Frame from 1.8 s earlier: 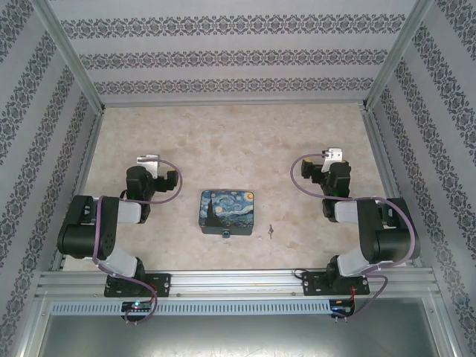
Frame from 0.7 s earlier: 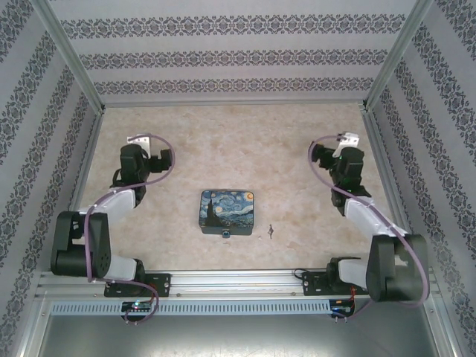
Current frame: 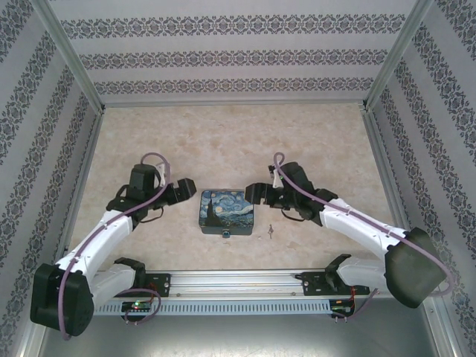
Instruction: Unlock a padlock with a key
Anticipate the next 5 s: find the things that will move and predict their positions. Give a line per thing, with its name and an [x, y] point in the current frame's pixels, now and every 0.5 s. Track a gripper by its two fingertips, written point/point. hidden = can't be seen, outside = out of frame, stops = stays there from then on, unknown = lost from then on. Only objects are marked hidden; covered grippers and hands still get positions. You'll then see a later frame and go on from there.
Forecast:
Starry Night tin box: [226, 212] [226, 205] [227, 198] [232, 187] [237, 176] stops
small teal padlock: [226, 234] [226, 228] [227, 220] [231, 207] [235, 196] stops
robot's left gripper: [177, 193]/[196, 187] [195, 207]/[207, 203] [208, 190]/[217, 187] [216, 172]/[226, 169] [212, 176]/[228, 171] [199, 161]/[218, 157] [189, 168]/[209, 159] [191, 170]/[210, 160] [191, 170]/[210, 160] [191, 172]/[210, 162] [192, 174]/[211, 164]
robot's right gripper: [246, 193]/[263, 196] [243, 207]/[256, 210] [247, 187]/[252, 188] [253, 170]/[260, 173] [250, 163]/[265, 171] [266, 161]/[286, 171] [259, 212]/[278, 213] [262, 228]/[276, 229] [263, 229]/[275, 229] [262, 230]/[273, 231] [269, 231]/[272, 231]

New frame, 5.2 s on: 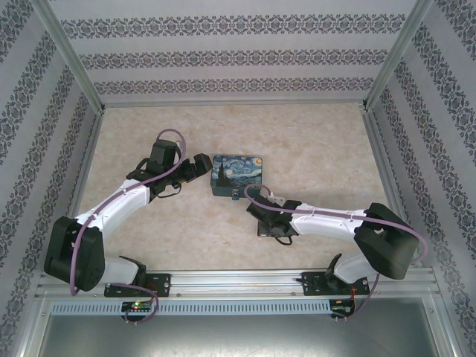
small silver keys on a ring: hidden hidden hidden [256, 191] [249, 186] [246, 185] [246, 185] [246, 185] [246, 185] [246, 185] [240, 162]
robot's left gripper: [193, 175]/[212, 164] [195, 177]/[213, 166] [200, 175]/[217, 163] [222, 171]/[231, 159] [235, 168]/[241, 157] [245, 177]/[251, 168] [247, 179]/[251, 173] [248, 179]/[250, 177] [248, 179]/[249, 178] [249, 180]/[249, 180] [242, 166]/[242, 165]
robot's right gripper: [268, 229]/[269, 229] [268, 220]/[268, 220] [266, 204]/[266, 204] [259, 191]/[259, 191] [249, 183]/[249, 183] [247, 184]/[247, 184] [248, 184]/[248, 184] [248, 184]/[248, 184] [247, 185]/[247, 185] [247, 185]/[247, 185] [255, 165]/[278, 165]

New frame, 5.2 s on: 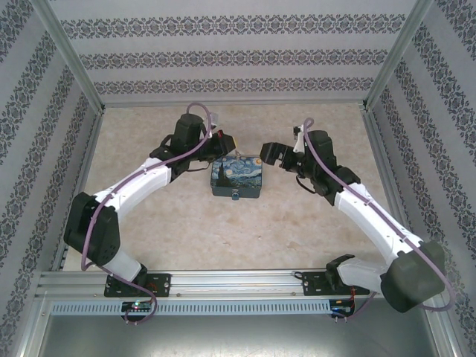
small silver keys on a ring: [238, 153] [234, 135] [235, 130] [236, 131] [235, 133] [234, 135] [234, 134] [234, 131] [233, 132] [232, 133] [231, 136]
robot's left gripper: [238, 145]/[238, 145] [231, 125]/[231, 125] [232, 119]/[232, 119] [233, 119]/[233, 118] [233, 119]/[233, 119] [233, 119]/[233, 119] [232, 119]/[232, 119] [232, 120]/[232, 120] [231, 120]/[232, 120] [231, 121]/[231, 121] [229, 125]/[229, 125]
robot's right gripper: [261, 149]/[282, 155] [249, 123]/[257, 130] [245, 117]/[245, 121] [238, 121]/[238, 125] [232, 123]/[233, 126] [234, 126]/[234, 128] [236, 126]/[236, 129] [235, 127]/[235, 129] [232, 126]/[232, 129] stops

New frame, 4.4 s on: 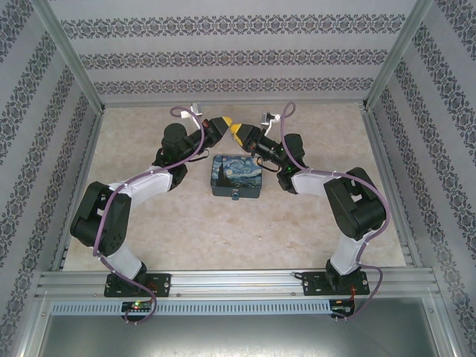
small silver keys on a ring: [233, 132] [231, 135] [230, 136] [230, 135] [229, 136] [228, 136] [228, 135] [228, 138] [238, 144] [243, 150] [242, 156]
robot's left gripper: [231, 120]/[232, 120] [230, 124]/[230, 124] [228, 126]/[228, 126] [227, 124]/[227, 124] [227, 124]/[227, 124] [227, 125]/[227, 124] [227, 124]/[227, 124] [226, 125]/[227, 123] [213, 133]/[224, 126] [217, 203]/[232, 204] [225, 203]/[238, 207]
robot's right gripper: [232, 127]/[232, 129] [232, 128]/[232, 129] [232, 130]/[232, 130] [233, 129]/[233, 131] [230, 128]/[230, 130] [229, 131]/[229, 132] [228, 130]/[228, 131] [228, 131]/[228, 131] [238, 142]/[238, 143] [247, 146]/[247, 146] [244, 153]/[244, 153]

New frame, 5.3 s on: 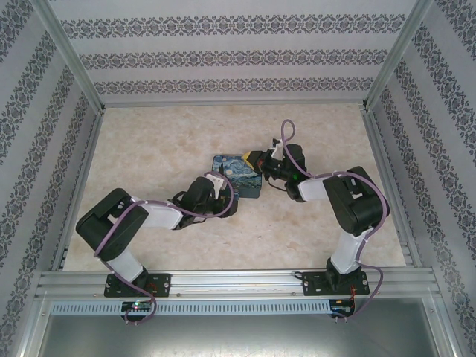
Starry Night tin box: [237, 176] [240, 173] [240, 171] [240, 170] stops
robot's left gripper: [227, 200]/[239, 204] [232, 194]/[243, 198] [241, 192]/[251, 197] [245, 193]/[253, 195] [237, 191]/[246, 189] [230, 189]/[241, 188] [227, 186]/[239, 188] [229, 187]/[241, 190] [232, 185]/[244, 187] [238, 186]/[248, 188] [240, 186]/[250, 187]

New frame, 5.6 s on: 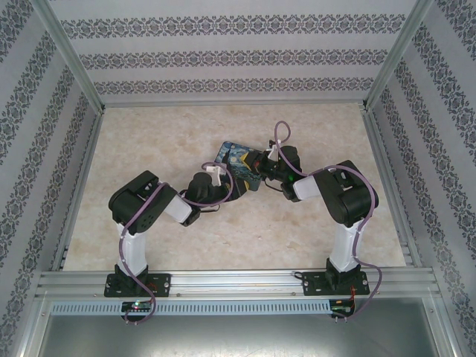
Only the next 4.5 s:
small silver keys on a ring: [239, 159] [239, 159] [238, 158] [238, 158] [238, 158] [238, 158] [237, 158] [242, 181] [244, 198] [246, 196]
robot's left gripper: [242, 188]/[249, 186] [240, 187]/[245, 182] [240, 187]/[245, 183] [239, 187]/[242, 183] [238, 187]/[242, 184] [239, 187]/[241, 185] [241, 186]/[241, 185] [232, 184]/[233, 183] stops
robot's right gripper: [241, 158]/[241, 158] [241, 158]/[241, 158] [240, 158]/[240, 158] [240, 158]/[240, 158] [240, 158]/[240, 158] [240, 158]/[240, 158] [240, 157]/[240, 157] [243, 177]/[243, 177] [244, 197]/[244, 197] [247, 195]/[247, 195]

